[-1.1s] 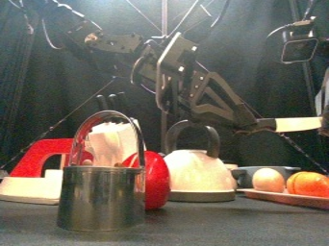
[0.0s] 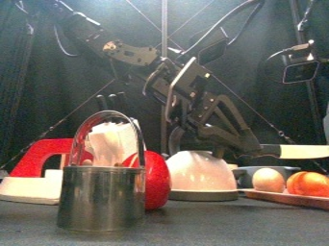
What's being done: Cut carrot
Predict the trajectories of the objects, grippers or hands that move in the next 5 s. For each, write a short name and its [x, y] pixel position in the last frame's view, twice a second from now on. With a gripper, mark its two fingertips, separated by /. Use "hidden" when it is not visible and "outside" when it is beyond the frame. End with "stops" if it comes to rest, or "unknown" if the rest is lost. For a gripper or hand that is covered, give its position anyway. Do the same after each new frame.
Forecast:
knife with black handle: [289, 151] [286, 161] [287, 166] [288, 171] [288, 176] [288, 178] [288, 180] [287, 183] [287, 185] [285, 187] [284, 188]
orange toy carrot piece: [315, 185] [315, 185] [315, 185] [315, 185] [314, 185] [314, 185] [315, 185] [316, 185] [318, 186] [323, 186] [324, 186]
orange toy carrot piece: [302, 183] [302, 183] [302, 183] [302, 183] [303, 183] [303, 183] [303, 183] [304, 183] [303, 183] [300, 183] [293, 182]
left gripper: [262, 153]/[260, 147] [259, 164]/[257, 158] [259, 169]/[257, 164] [259, 174]/[257, 169] [259, 179]/[257, 174] [259, 181]/[257, 176] [259, 183]/[257, 178] [258, 184]/[256, 179] [257, 187]/[256, 181] [256, 190]/[254, 185] [255, 191]/[254, 186]

